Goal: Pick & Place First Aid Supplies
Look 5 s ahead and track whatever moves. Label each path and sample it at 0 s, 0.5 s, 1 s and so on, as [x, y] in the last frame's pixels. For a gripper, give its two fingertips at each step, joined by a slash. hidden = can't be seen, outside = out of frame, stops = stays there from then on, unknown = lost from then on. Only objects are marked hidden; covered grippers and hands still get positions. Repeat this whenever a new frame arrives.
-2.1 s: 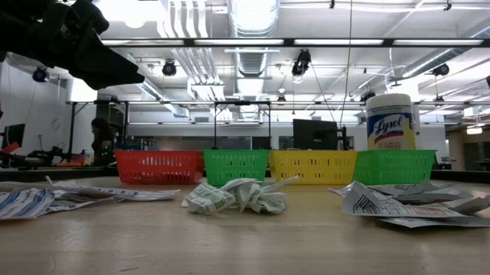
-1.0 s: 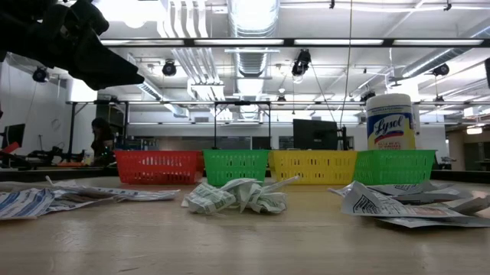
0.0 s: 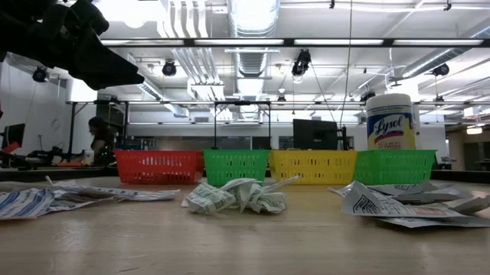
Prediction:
small white first aid packet: hidden hidden hidden hidden hidden hidden hidden hidden hidden [436, 147] [407, 129]
robot's left gripper: [141, 79]/[137, 71] [141, 79]/[137, 71] [141, 79]/[137, 71] [141, 79]/[137, 71] [141, 79]/[137, 72] [141, 79]/[137, 72] [141, 80]/[137, 72] [141, 80]/[137, 72] [141, 80]/[137, 72] [141, 80]/[137, 71] [160, 68]/[155, 55]
robot's right gripper: outside outside outside outside outside outside outside outside outside [488, 172]/[488, 172] [380, 100]/[381, 100]

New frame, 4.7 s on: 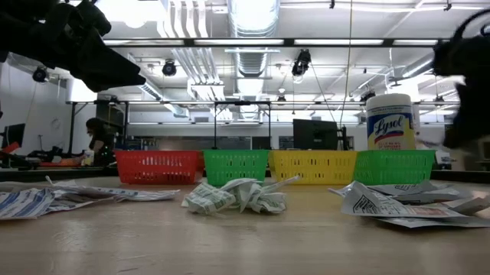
small white first aid packet: [436, 147] [388, 118] [340, 89] [292, 60] [265, 55] [259, 53] [253, 55] [234, 75] [214, 95] [193, 115] [174, 133]
robot's left gripper: [143, 80]/[139, 71] [174, 61]/[169, 46] [202, 59]/[200, 43] [243, 54]/[244, 38] [253, 64]/[254, 50] [251, 66]/[254, 53] [251, 65]/[255, 52] [252, 62]/[252, 61] [243, 81]/[243, 81] [183, 114]/[183, 114] [171, 136]/[171, 136]
robot's right gripper: [443, 149]/[443, 149] [355, 82]/[355, 82] [328, 67]/[328, 67] [298, 61]/[298, 61] [271, 52]/[271, 52] [266, 50]/[266, 50] [261, 50]/[261, 50] [261, 51]/[261, 51] [270, 54]/[270, 54] [293, 85]/[294, 85] [341, 82]/[341, 82]

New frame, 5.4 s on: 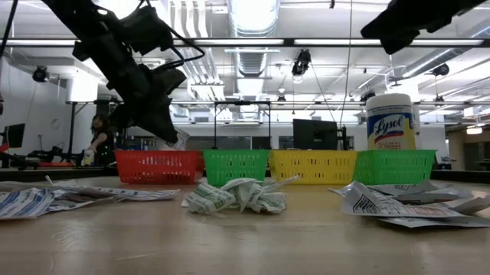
small white first aid packet: [177, 138] [179, 151] hidden hidden hidden hidden hidden hidden hidden hidden hidden
robot's left gripper: [175, 142]/[175, 142] [179, 141]/[182, 139] [167, 124]/[173, 120] [171, 92]/[173, 86] [167, 71]/[164, 64] [153, 62]/[149, 55] [146, 72]/[142, 65] stops
robot's right gripper: [362, 35]/[362, 35] [370, 48]/[370, 48] [376, 52]/[376, 52] [421, 69]/[421, 70] outside outside outside outside outside outside outside

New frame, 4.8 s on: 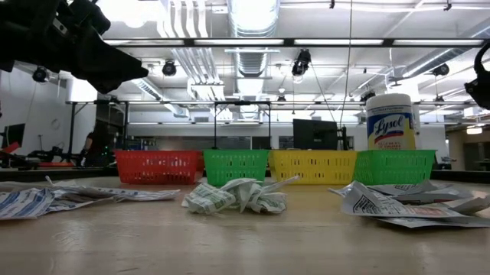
small white first aid packet: hidden hidden hidden hidden [413, 117] [355, 68] [322, 48] [295, 40] [283, 38] [277, 39] [271, 42]
robot's left gripper: [146, 72]/[141, 65] [146, 72]/[141, 65] [146, 72]/[141, 65] [146, 71]/[141, 64] [152, 53]/[146, 44] [171, 44]/[166, 33] [219, 33]/[216, 23] [263, 42]/[263, 34] [269, 44]/[271, 36] [269, 46]/[271, 39] [270, 44]/[270, 42]
robot's right gripper: outside outside outside outside [430, 131]/[430, 131] [349, 57]/[349, 57] [329, 49]/[330, 49] [301, 35]/[301, 35] [290, 31]/[290, 31] [287, 31]/[287, 31] [283, 33]/[283, 33]

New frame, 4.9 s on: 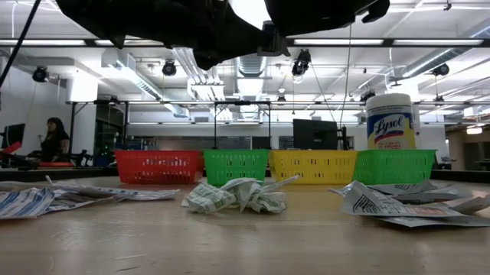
small white first aid packet: [273, 40] [267, 52] [256, 65] [228, 85] [209, 106] [190, 128] [180, 142] [181, 146] [182, 149] hidden hidden
robot's left gripper: [269, 45]/[270, 42] [269, 48]/[269, 48] [254, 68]/[254, 68] [219, 89]/[219, 89] [192, 119]/[192, 119] [177, 138]/[177, 138] [177, 145]/[177, 145] [180, 151]/[180, 151] [180, 151]/[180, 151] [175, 152]/[184, 150] [163, 130]/[172, 126]
robot's right gripper: [283, 33]/[283, 33] [282, 36]/[282, 36] [282, 41]/[289, 36] [321, 79]/[325, 73] [368, 91]/[367, 89] [389, 32]/[384, 34] [396, 37]/[392, 39] [395, 34]/[391, 36] stops

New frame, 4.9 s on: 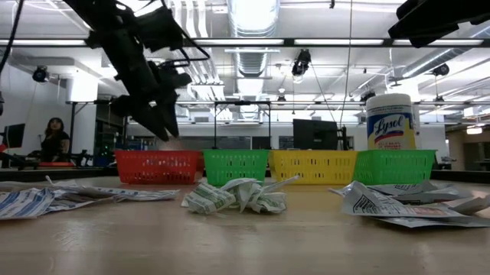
robot's left gripper: [166, 137]/[175, 134] [168, 94]/[173, 89] [170, 86]/[172, 80] [163, 91]/[164, 84] stops
robot's right gripper: [395, 33]/[391, 36] [406, 50]/[401, 53] outside outside outside outside outside outside outside outside outside

